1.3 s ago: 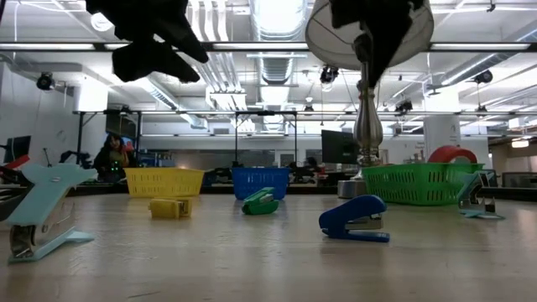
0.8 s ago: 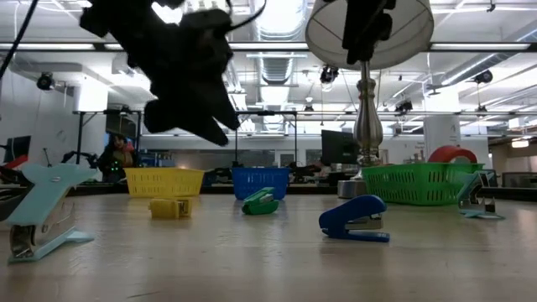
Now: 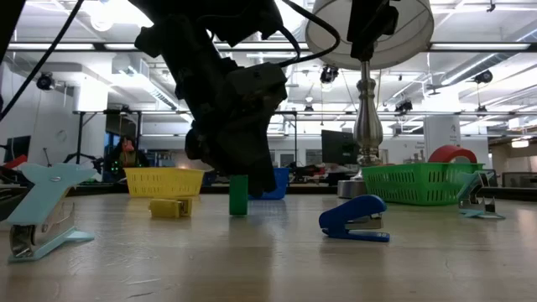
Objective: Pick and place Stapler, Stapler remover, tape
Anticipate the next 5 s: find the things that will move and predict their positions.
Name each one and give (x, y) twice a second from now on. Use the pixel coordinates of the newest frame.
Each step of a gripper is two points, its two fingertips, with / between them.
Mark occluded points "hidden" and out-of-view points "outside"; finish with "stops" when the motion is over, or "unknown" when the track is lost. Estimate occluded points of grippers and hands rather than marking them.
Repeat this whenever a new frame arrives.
green stapler: (239, 195) (223, 200) (206, 206) (190, 211) (189, 210) (192, 209) (206, 193) (231, 159) (248, 150) (253, 169) hidden
robot's left gripper: (251, 190)/(262, 184) (230, 176)/(239, 170) (193, 154)/(179, 146) (190, 196)/(179, 195) (199, 198)/(190, 200) (199, 208)/(193, 210) (209, 193)/(206, 193) (234, 157)/(235, 156) (250, 140)/(254, 138) (250, 166)/(255, 164) (249, 174)/(254, 172)
robot's right gripper: (351, 43)/(354, 58) (348, 43)/(351, 57) (336, 50)/(342, 62) (329, 46)/(335, 59) (325, 44)/(331, 57) (322, 43)/(329, 57) (321, 43)/(329, 56) (337, 43)/(345, 57) (353, 24)/(363, 44) (353, 22)/(364, 43) (349, 23)/(360, 42)

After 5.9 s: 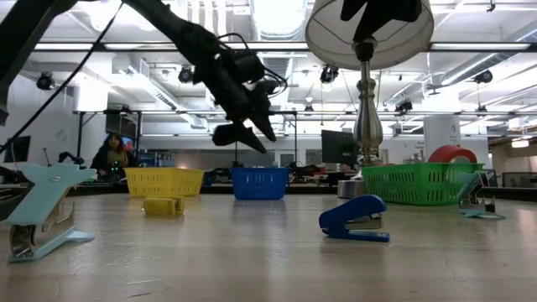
yellow stapler: (164, 206) (164, 206) (164, 206) (164, 206) (164, 206) (164, 206) (170, 203) (209, 180) (245, 156) (253, 161) (261, 167)
robot's left gripper: (259, 147)/(268, 137) (201, 144)/(199, 133) (177, 172)/(169, 164) (165, 181)/(149, 172) (169, 190)/(152, 187) (174, 197)/(159, 196) (171, 207)/(161, 208) (217, 176)/(216, 176) (245, 152)/(248, 152) (250, 163)/(255, 161) (259, 164)/(267, 160)
robot's right gripper: (345, 23)/(356, 42) (345, 24)/(355, 42) (335, 31)/(347, 47) (332, 32)/(346, 47) (330, 31)/(343, 46) (330, 31)/(343, 46) (326, 29)/(340, 45) (326, 29)/(340, 45) (327, 28)/(341, 43) (327, 26)/(340, 42) (326, 20)/(340, 39)

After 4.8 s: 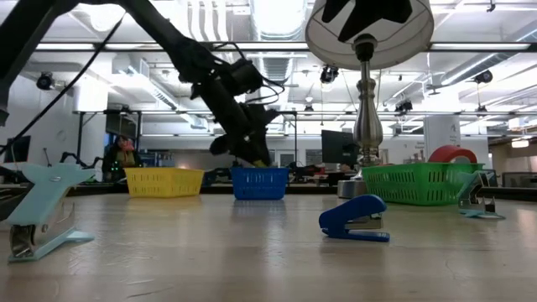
blue stapler: (354, 219) (354, 219) (354, 219) (354, 219) (354, 219) (354, 219) (354, 219) (319, 197) (288, 178) (274, 173) (260, 168)
robot's left gripper: (258, 162)/(264, 159) (250, 171)/(260, 167) (250, 111)/(258, 101) (215, 47)/(223, 30) (174, 44)/(179, 23) (162, 43)/(165, 18) (157, 35)/(159, 9) (157, 35)/(159, 9) (155, 33)/(157, 7) (138, 16)/outside (135, 14)/outside
robot's right gripper: (326, 24)/(340, 41) (327, 18)/(341, 38) (351, 44)/(363, 62) (340, 55)/(348, 82) (379, 90)/(385, 120) (332, 146)/(343, 173) (357, 220)/(366, 224) (363, 230)/(368, 232) (272, 174)/(280, 179) (245, 162)/(252, 164) (251, 158)/(258, 160)

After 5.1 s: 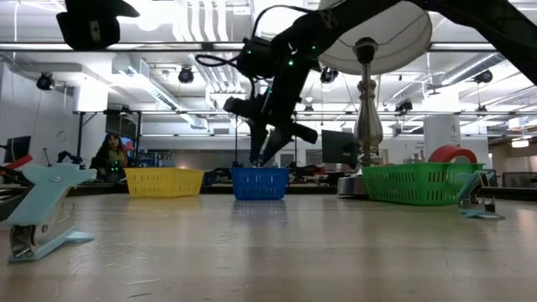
robot's right gripper: (252, 162)/(259, 164) (253, 165)/(263, 168) (246, 165)/(265, 171) (228, 154)/(247, 161) (210, 134)/(232, 146) (277, 124)/(303, 139) (393, 105)/(411, 110) (446, 85)/(470, 94) (477, 118)/(515, 136) (472, 159)/(504, 175) (473, 175)/(496, 188)

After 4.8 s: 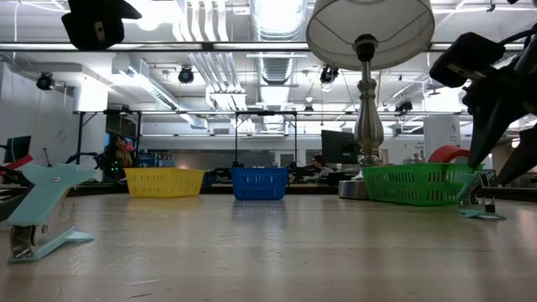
light teal staple remover: (478, 195) (478, 195) (407, 129) (308, 48) hidden hidden hidden hidden hidden hidden hidden
robot's left gripper: (137, 15)/outside (137, 15)/outside (141, 16)/outside outside outside outside outside outside outside outside outside
robot's right gripper: (476, 169)/(501, 183) (474, 177)/(487, 186) (440, 134)/(440, 134) (325, 46)/(325, 46) outside outside outside outside outside outside outside

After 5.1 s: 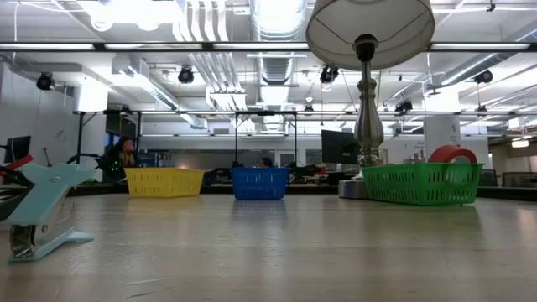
light teal staple remover: hidden (177, 2) (165, 52) (156, 110) (159, 148) (169, 164) hidden hidden hidden hidden hidden
robot's left gripper: outside outside (160, 38)/(160, 38) (172, 90)/(172, 90) (155, 136)/(155, 136) (172, 150)/(173, 149) (166, 164)/(170, 160) (184, 127)/(193, 113) (163, 63)/(164, 40) (122, 74)/(123, 49) (119, 73)/(121, 46)
robot's right gripper: outside outside outside outside outside outside outside outside outside (214, 36)/(222, 44) (109, 93)/(138, 130)

